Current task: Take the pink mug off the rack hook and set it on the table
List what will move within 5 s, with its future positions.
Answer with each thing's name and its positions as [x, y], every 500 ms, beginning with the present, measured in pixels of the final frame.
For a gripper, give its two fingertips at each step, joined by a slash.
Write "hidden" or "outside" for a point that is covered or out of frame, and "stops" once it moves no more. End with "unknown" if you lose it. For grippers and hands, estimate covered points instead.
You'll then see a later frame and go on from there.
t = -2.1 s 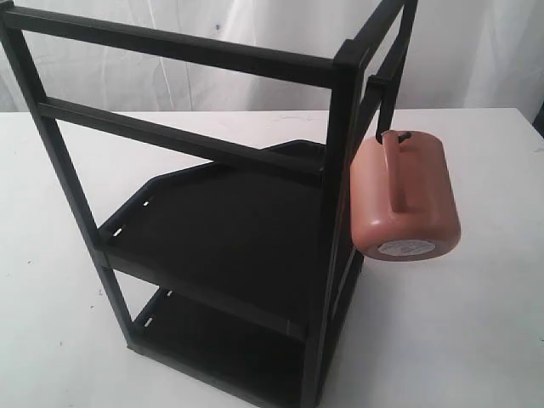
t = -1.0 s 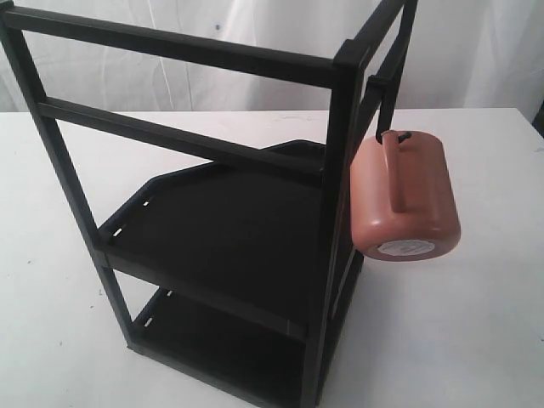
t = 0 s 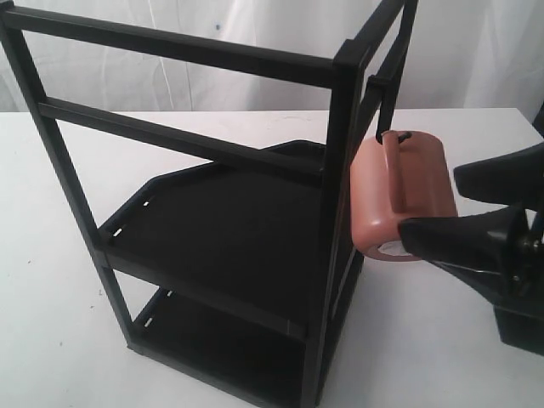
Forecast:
pink mug: [405, 196] [405, 196] [407, 190] [413, 173] [429, 150] [445, 135] [472, 152] [507, 200] [530, 253] [487, 259] [475, 275]
robot's right gripper: [380, 225]/[435, 171] [350, 205]/[400, 160] [344, 195]/[382, 163] [359, 174]/[367, 168] [365, 157]/[374, 152] [382, 131]/[391, 125] [408, 137]/[417, 130] [455, 243]/[464, 235] [485, 261]/[495, 257] [434, 276]/[441, 270] [427, 290]/[433, 284]

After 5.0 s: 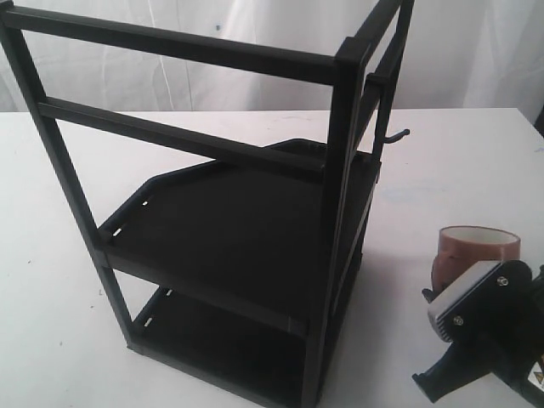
pink mug: [475, 275] [459, 270] [463, 275] [464, 273] [466, 272] [474, 267] stops
robot's right gripper: [427, 290]/[433, 284] [411, 286]/[418, 280] [404, 296]/[412, 288] [400, 303]/[418, 286] [407, 308]/[425, 293] [448, 309]/[472, 298] [466, 341]/[510, 334] [469, 342]/[509, 337] [503, 286]/[504, 286] [523, 258]/[523, 258] outside

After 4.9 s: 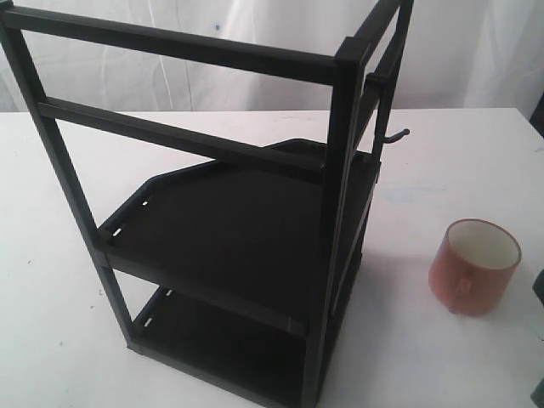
robot's right gripper: [541, 271]/[541, 271] outside outside outside stops

